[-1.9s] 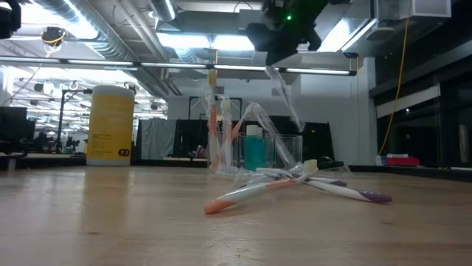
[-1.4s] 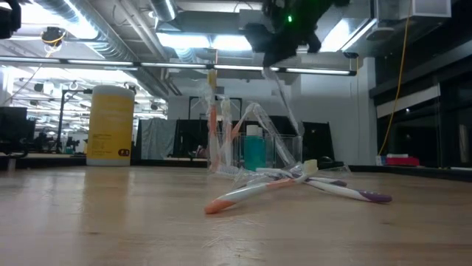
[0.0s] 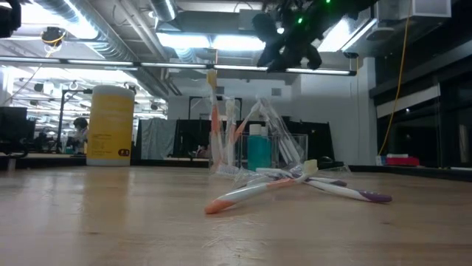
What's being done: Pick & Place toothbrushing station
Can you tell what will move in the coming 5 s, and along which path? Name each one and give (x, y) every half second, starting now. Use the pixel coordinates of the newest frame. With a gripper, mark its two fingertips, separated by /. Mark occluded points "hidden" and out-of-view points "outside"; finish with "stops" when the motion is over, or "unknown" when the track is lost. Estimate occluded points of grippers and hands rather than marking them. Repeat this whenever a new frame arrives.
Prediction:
wrapped purple toothbrush: (268, 177) (268, 177) (268, 177) (268, 177) (268, 176) (269, 159) (284, 111) (290, 91) (290, 100) (287, 117) (293, 123)
purple and white toothbrush: (326, 185) (326, 185) (326, 185) (326, 185) (326, 185) (325, 175) (300, 177) (284, 190) stops
orange and white toothbrush: (262, 188) (262, 188) (262, 188) (262, 188) (261, 187) (258, 181) (272, 192) (282, 203) stops
robot's right gripper: (257, 60)/(267, 64) (293, 109)/(299, 113) (293, 138)/(309, 144) (291, 153)/(308, 157) (299, 155)/(301, 155) (306, 126)/(306, 126) (302, 43)/(302, 43) (300, 24)/(300, 24) (300, 47)/(300, 47) (293, 69)/(293, 69) (270, 60)/(281, 62)

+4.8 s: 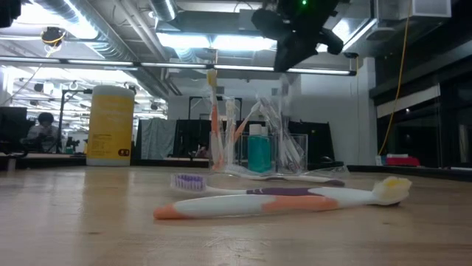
wrapped purple toothbrush: (284, 120) (307, 127) stops
wrapped purple toothbrush: (282, 177) (282, 177) (282, 177) (283, 177) (283, 177) (302, 182) (313, 185) (313, 185) (312, 185) (310, 184) (305, 182)
orange and white toothbrush: (283, 203) (283, 203) (283, 203) (283, 203) (283, 203) (290, 203) stops
robot's right gripper: (276, 63)/(282, 64) (267, 46)/(281, 55) (327, 121)/(333, 125) (345, 157)/(352, 160) (355, 164)/(356, 164) (448, 94)/(454, 104) (300, 87)/(313, 105) (233, 120)/(244, 137) (221, 146)/(233, 155) (220, 144)/(221, 144) (221, 116)/(230, 124)

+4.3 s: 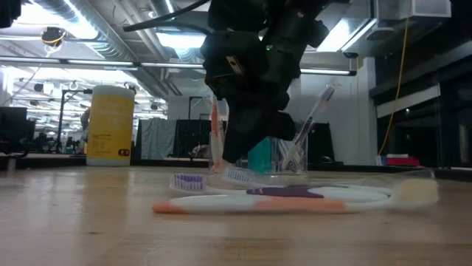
wrapped purple toothbrush: (312, 185) (307, 183) (302, 181) (296, 179) (275, 84) (270, 59) (274, 81) (279, 103) (281, 114) (282, 118) (282, 121)
robot's right gripper: (226, 149)/(228, 150) (213, 107)/(215, 108) (220, 139)/(235, 147) (217, 146)/(218, 146) (213, 15)/(213, 15) (269, 7)/(269, 7) (278, 32)/(278, 32) (279, 44)/(279, 44) (285, 70)/(285, 70) (283, 67)/(287, 68) (275, 48)/(293, 52)

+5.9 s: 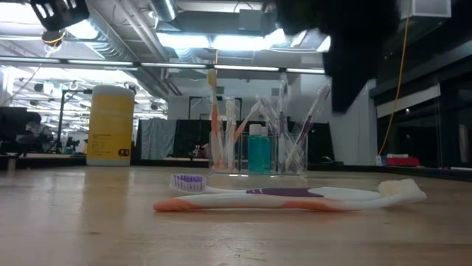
purple and white toothbrush: (284, 192) (284, 192) (277, 182) (256, 152) hidden hidden hidden hidden hidden (266, 37) (280, 77)
robot's left gripper: outside outside outside outside outside outside outside outside outside (260, 20)/(260, 19) (290, 70)/(291, 70)
robot's right gripper: (339, 86)/(339, 97) (295, 168)/(297, 175) (308, 193)/(308, 194) (250, 120)/(251, 121) outside outside outside outside outside outside outside

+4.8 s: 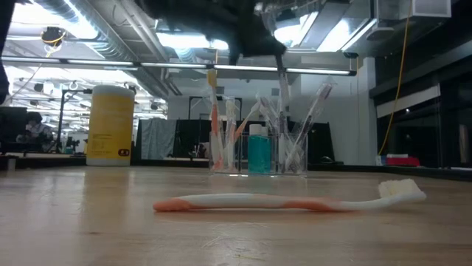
purple and white toothbrush: (279, 59) (282, 105) (279, 115) (278, 118) (277, 120) (277, 123) stops
robot's left gripper: (285, 49)/(285, 48) (289, 93)/(290, 92) (286, 101)/(289, 100) (285, 103)/(286, 102) (286, 102)/(286, 101) (287, 112)/(288, 112) (291, 97)/(297, 91) (310, 27)/(316, 19) (202, 22)/(199, 7) (211, 25)/outside (224, 144)/(221, 134)

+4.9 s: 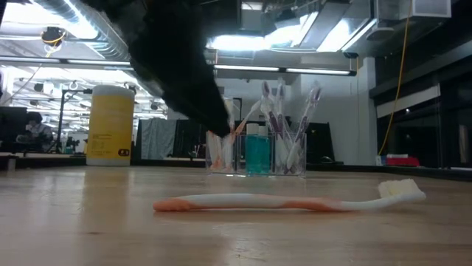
orange and white toothbrush: (290, 202) (290, 202) (296, 202) (310, 203) (302, 201) (296, 193) (277, 188) (254, 183) (245, 181) stops
robot's left gripper: (222, 131)/(219, 119) (232, 162)/(229, 154) (235, 195)/(231, 191) (239, 238)/(240, 238) (233, 250)/(236, 249) (269, 217)/(274, 215) (290, 175)/(301, 170) (267, 188)/(275, 187) (281, 157)/(291, 156) (262, 159)/(271, 160) (271, 159)/(280, 158)

